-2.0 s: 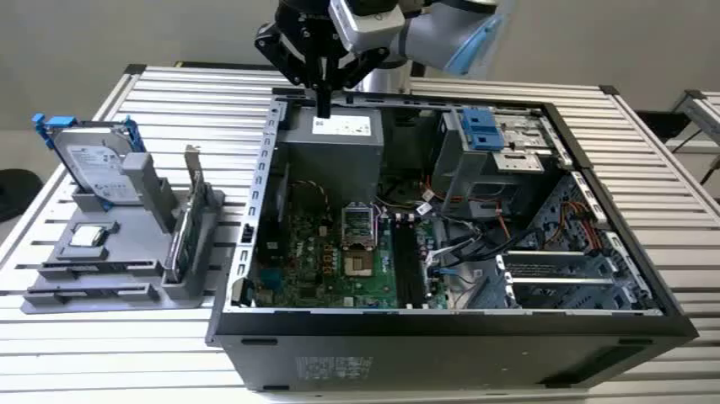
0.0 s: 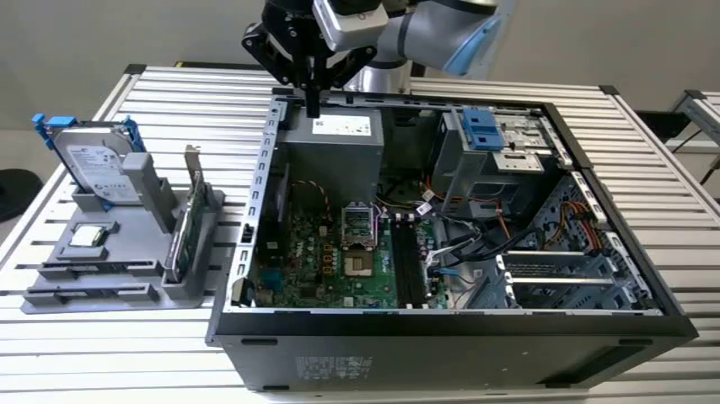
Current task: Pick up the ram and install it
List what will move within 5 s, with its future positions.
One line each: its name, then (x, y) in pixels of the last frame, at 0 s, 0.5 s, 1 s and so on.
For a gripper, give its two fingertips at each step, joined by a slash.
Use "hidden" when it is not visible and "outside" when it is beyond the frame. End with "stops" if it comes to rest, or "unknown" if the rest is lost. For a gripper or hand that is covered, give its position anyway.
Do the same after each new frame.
gripper: (315, 113)/(315, 113) (308, 112)/(308, 112) (301, 112)/(301, 112) (295, 112)/(295, 112) (289, 112)/(289, 112) (280, 112)/(280, 112) (272, 111)/(272, 111) (264, 111)/(264, 111) (258, 111)/(258, 111) (252, 111)/(252, 111) (250, 111)/(250, 111)

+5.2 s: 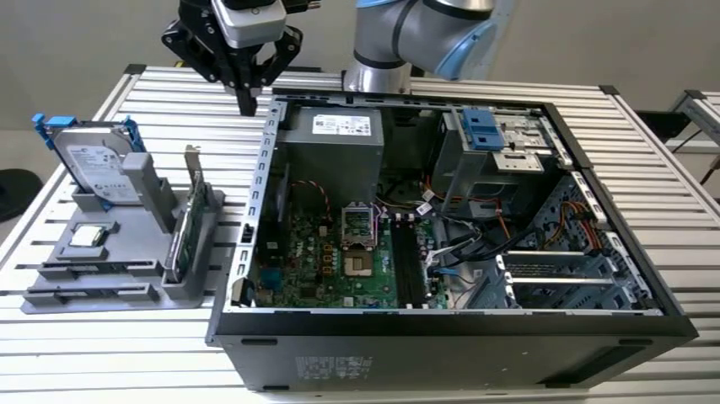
gripper: (250, 111)/(250, 111) (247, 111)/(247, 111) (245, 111)/(245, 111) (243, 111)/(243, 111) (241, 111)/(241, 111) (239, 111)/(239, 111) (238, 110)/(238, 110) (236, 110)/(236, 110) (234, 110)/(234, 110) stops

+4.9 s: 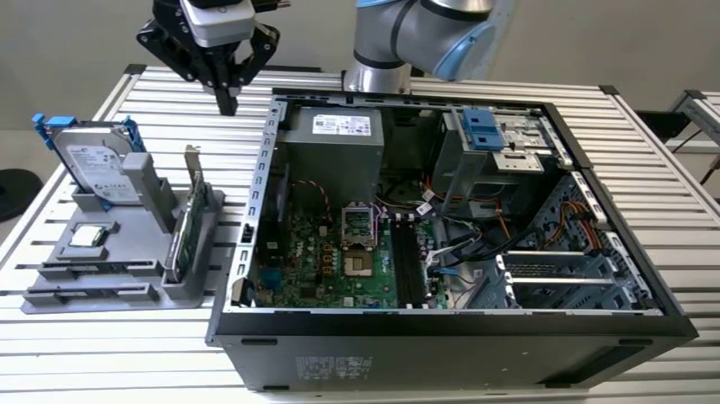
gripper: (230, 110)/(230, 110) (228, 110)/(228, 110) (227, 110)/(227, 110) (226, 110)/(226, 110) (226, 110)/(226, 110) (223, 110)/(223, 110) (218, 110)/(218, 110) (213, 110)/(213, 110) (207, 110)/(207, 110) (201, 109)/(201, 109) (196, 109)/(196, 109)

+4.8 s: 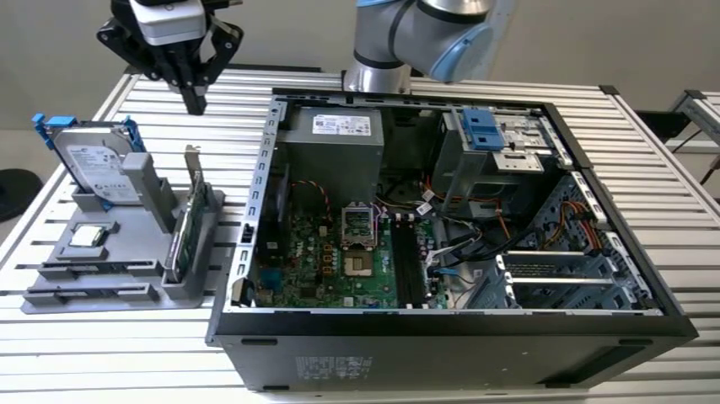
gripper: (198, 109)/(198, 109) (193, 109)/(193, 109) (188, 109)/(188, 109) (183, 109)/(183, 109) (177, 109)/(177, 109) (172, 109)/(172, 109) (167, 109)/(167, 109) (160, 108)/(160, 108) (155, 108)/(155, 108) (149, 108)/(149, 108) (140, 108)/(140, 108)

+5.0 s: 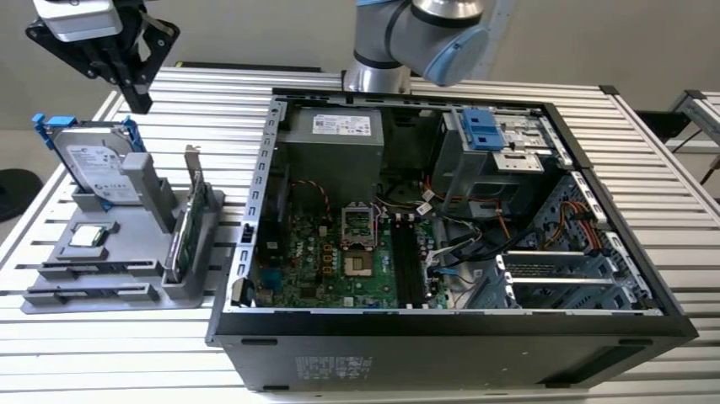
gripper: (140, 108)/(140, 108) (131, 108)/(131, 108) (122, 107)/(122, 107) (113, 107)/(113, 107) (105, 107)/(105, 107) (98, 107)/(98, 107) (90, 107)/(90, 107) (82, 106)/(82, 106) (73, 106)/(73, 106) (65, 106)/(65, 106) (60, 106)/(60, 106)

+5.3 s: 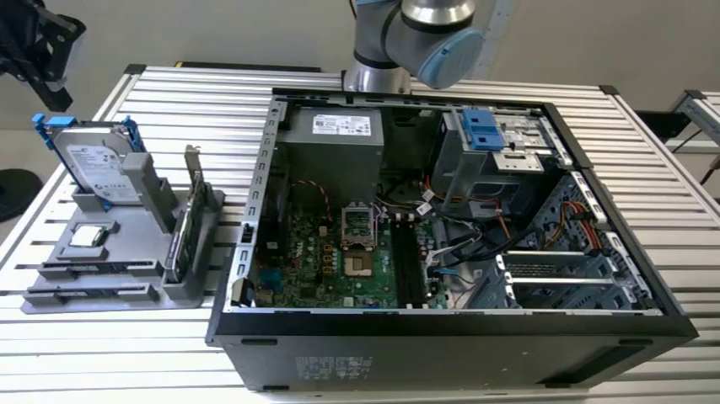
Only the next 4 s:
gripper: (60, 106)/(60, 106) (58, 108)/(58, 108) (55, 112)/(55, 112) (52, 115)/(52, 115) (49, 118)/(49, 118) (46, 122)/(46, 122) (43, 126)/(43, 126) (39, 130)/(39, 130) (36, 134)/(36, 134)

